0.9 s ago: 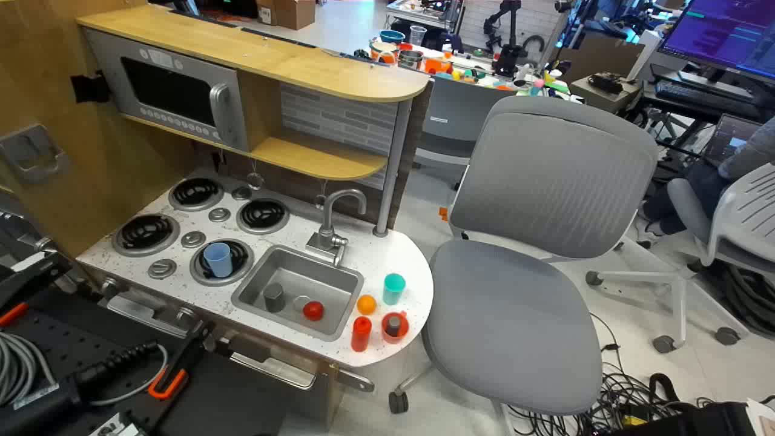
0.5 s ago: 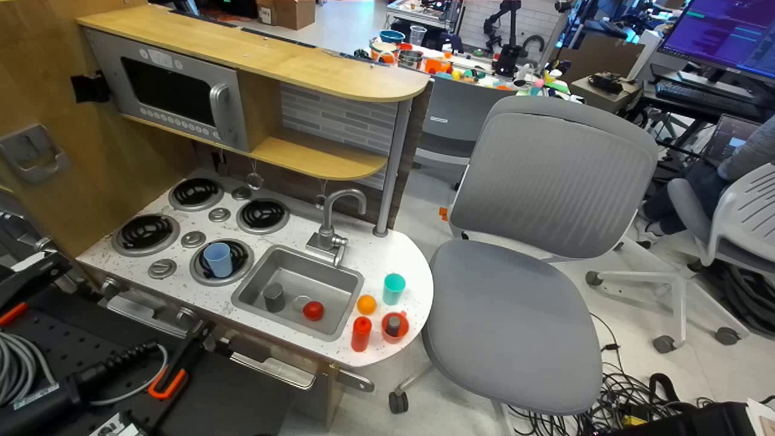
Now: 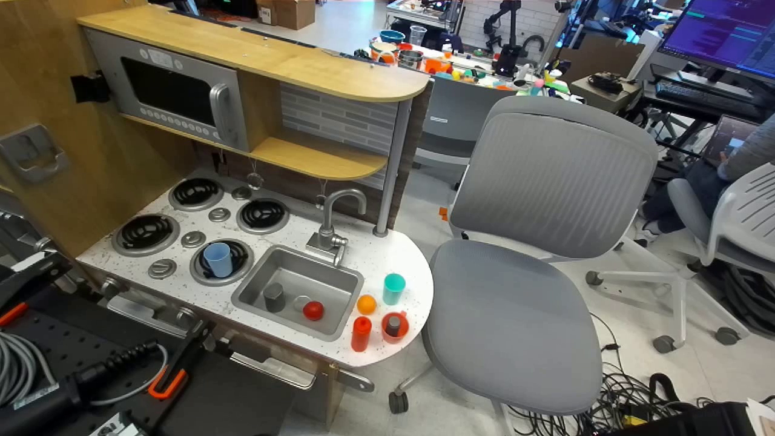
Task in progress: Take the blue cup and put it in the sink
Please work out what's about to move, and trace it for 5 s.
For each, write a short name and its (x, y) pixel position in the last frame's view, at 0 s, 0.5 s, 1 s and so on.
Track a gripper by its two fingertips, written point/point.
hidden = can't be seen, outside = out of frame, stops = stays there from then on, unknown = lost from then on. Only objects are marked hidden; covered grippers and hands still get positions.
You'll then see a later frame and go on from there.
gripper: outside (46, 122)/outside (146, 189)/(82, 173) (191, 217)/(138, 205) (202, 227)/(153, 219) (209, 237)/(164, 229) (205, 247)/(162, 238) (213, 252)/(172, 245) (220, 253)/(180, 247) (217, 257)/(197, 254) (217, 254)/(215, 254)

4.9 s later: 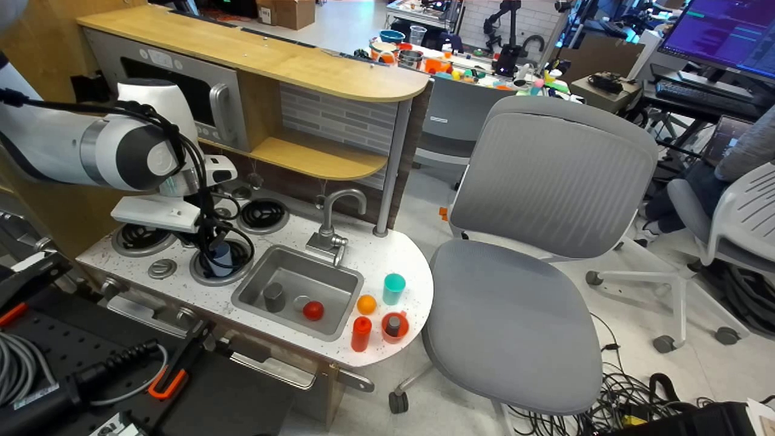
blue cup: (219, 258) (243, 259) (266, 260) (289, 262) (293, 267) (298, 271) (296, 278) stops
gripper: (213, 256)/(210, 256) (237, 248)/(235, 248) (272, 255)/(270, 255) (283, 258)/(282, 258) (294, 270)/(293, 270) (294, 268)/(293, 267) (294, 273)/(293, 273) (290, 279)/(289, 278) (290, 279)/(289, 279) (303, 277)/(287, 268) (307, 271)/(278, 257)

